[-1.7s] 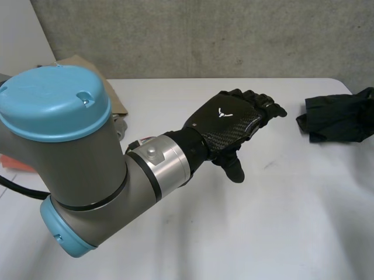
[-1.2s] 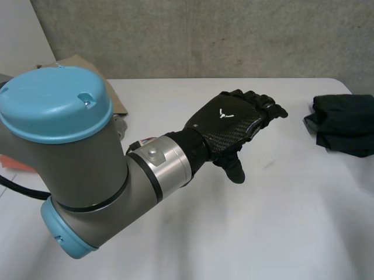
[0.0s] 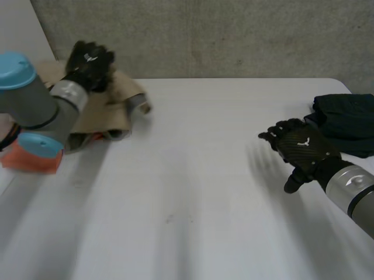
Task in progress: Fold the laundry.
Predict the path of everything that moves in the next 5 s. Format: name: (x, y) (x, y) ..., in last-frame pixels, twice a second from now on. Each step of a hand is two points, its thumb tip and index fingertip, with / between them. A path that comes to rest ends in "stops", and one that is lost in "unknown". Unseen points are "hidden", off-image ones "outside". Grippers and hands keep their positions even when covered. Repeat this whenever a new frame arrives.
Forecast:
tan shorts: (89, 98) (159, 137) (202, 161) (206, 159) (211, 150) (213, 153) (219, 181) (221, 180) (221, 178) (222, 129) (225, 64)
left robot hand: (107, 83)/(112, 61) (120, 118)/(132, 77) (122, 160)/(138, 119) (120, 187)/(135, 166) (130, 158)/(142, 141) (138, 134)/(147, 117) (158, 156)/(164, 140) (158, 159)/(163, 143) (155, 146)/(160, 132) (123, 93)/(128, 77) (132, 0)/(137, 0)
right robot hand: (288, 190)/(259, 136) (308, 160)/(291, 96) (301, 176)/(282, 112) (267, 220)/(241, 172) (265, 181)/(249, 148) (278, 146)/(263, 115) (287, 164)/(267, 119) (275, 181)/(265, 148) (275, 165)/(268, 146) (334, 94)/(316, 75) (313, 12)/(304, 0)

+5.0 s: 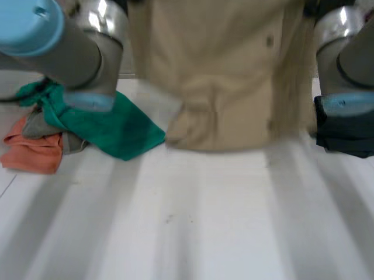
tan shorts: (225, 64) (218, 105) (217, 161) (221, 203) (221, 195) (221, 195) stops
left robot hand: (132, 0)/(137, 0) (143, 110)/(151, 98) (151, 218)/(162, 205) (158, 247)/(170, 236) (154, 192)/(175, 158) (150, 179)/(168, 151) (151, 170)/(161, 156) (153, 172)/(163, 155) (154, 171)/(163, 154) (145, 173)/(154, 156) (137, 185)/(147, 165)
right robot hand: (313, 12)/(304, 0) (292, 102)/(281, 86) (288, 196)/(274, 179) (297, 242)/(281, 227) (293, 220)/(278, 205) (294, 222)/(279, 207) (294, 225)/(279, 210) stops

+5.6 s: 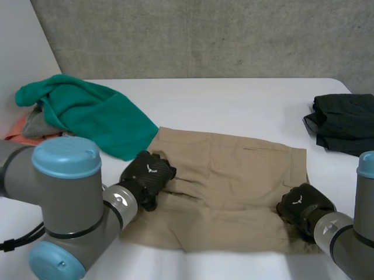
tan shorts: (218, 195) (217, 209) (229, 177) (235, 164) (238, 168) (238, 174) (226, 178) (223, 180) (223, 180) (217, 170) (231, 112)
left robot hand: (153, 207)/(171, 177) (151, 279)/(162, 275) (168, 150)/(179, 125) (180, 131)/(192, 97) (168, 151)/(184, 98) (174, 153)/(190, 98) (199, 167)/(215, 113) (189, 172)/(206, 117) (191, 167)/(218, 106) (192, 169)/(222, 107) (198, 159)/(227, 94)
right robot hand: (295, 225)/(280, 210) (307, 251)/(292, 236) (289, 165)/(275, 146) (293, 143)/(281, 101) (304, 184)/(289, 149) (297, 157)/(284, 129) (260, 169)/(245, 122) (266, 169)/(249, 119) (246, 211)/(219, 160) (239, 193)/(218, 157) (256, 113)/(244, 85)

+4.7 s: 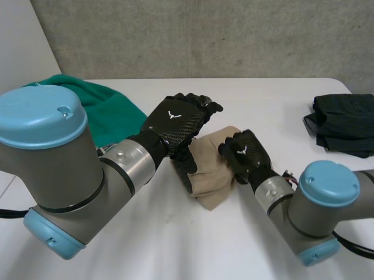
tan shorts: (214, 164) (281, 103) (354, 98) (350, 110) stops
green towel: (95, 115) (95, 115) (95, 115) (95, 115) (95, 115) (95, 115) (120, 100) (225, 184) (225, 184) (221, 142) (222, 147)
left robot hand: (192, 171)/(221, 109) (206, 158)/(239, 90) (218, 158)/(256, 89) (217, 155)/(253, 86) (195, 140)/(223, 72) (89, 125)/(98, 100) (140, 95)/(150, 69) (203, 153)/(228, 96) (131, 176)/(149, 146) (130, 120)/(140, 96) (136, 119)/(146, 76)
right robot hand: (238, 178)/(221, 150) (303, 106)/(296, 80) (373, 103)/(372, 78) (373, 114)/(368, 85) outside (287, 188)/(257, 138) (293, 183)/(265, 132) (300, 181)/(276, 129) (279, 222)/(251, 169) (316, 135)/(300, 108) (293, 126)/(274, 85)

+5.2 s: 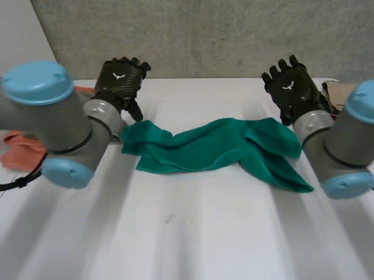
green towel: (222, 149) (222, 149) (222, 149) (216, 139) (225, 160) (207, 26) (207, 156) (207, 153) (206, 149) (203, 129) (199, 105)
left robot hand: (139, 118)/(149, 68) (141, 132)/(150, 97) (142, 145)/(152, 125) (121, 117)/(129, 98) (126, 133)/(133, 117) (108, 48)/(113, 26) (129, 165)/(137, 143) (134, 172)/(144, 150) (140, 179)/(150, 158) (133, 160)/(142, 139) (122, 135)/(130, 115)
right robot hand: (285, 122)/(264, 76) (280, 149)/(264, 114) (276, 176)/(265, 153) (326, 129)/(303, 110) (317, 123)/(302, 105) (320, 42)/(309, 20) (289, 173)/(275, 155) (293, 174)/(279, 154) (298, 174)/(284, 154) (297, 154)/(284, 134) (295, 129)/(283, 109)

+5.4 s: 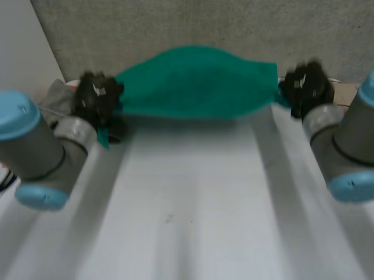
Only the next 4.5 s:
green towel: (196, 86) (196, 124) (198, 153) (205, 172) (203, 119) (202, 99) (206, 168) (209, 171) (209, 166) (209, 166)
left robot hand: (113, 115)/(120, 95) (106, 159)/(115, 137) (96, 190)/(107, 167) (79, 202)/(92, 181) (93, 144)/(102, 122) (102, 125)/(110, 104) (98, 192)/(111, 173) (110, 156)/(120, 133) (116, 152)/(129, 116) (109, 171)/(126, 126)
right robot hand: (293, 110)/(282, 89) (300, 150)/(287, 129) (314, 180)/(298, 160) (339, 197)/(320, 179) (323, 141)/(310, 121) (317, 123)/(306, 102) (330, 187)/(315, 170) (314, 151)/(304, 128) (310, 157)/(299, 122) (320, 197)/(302, 157)

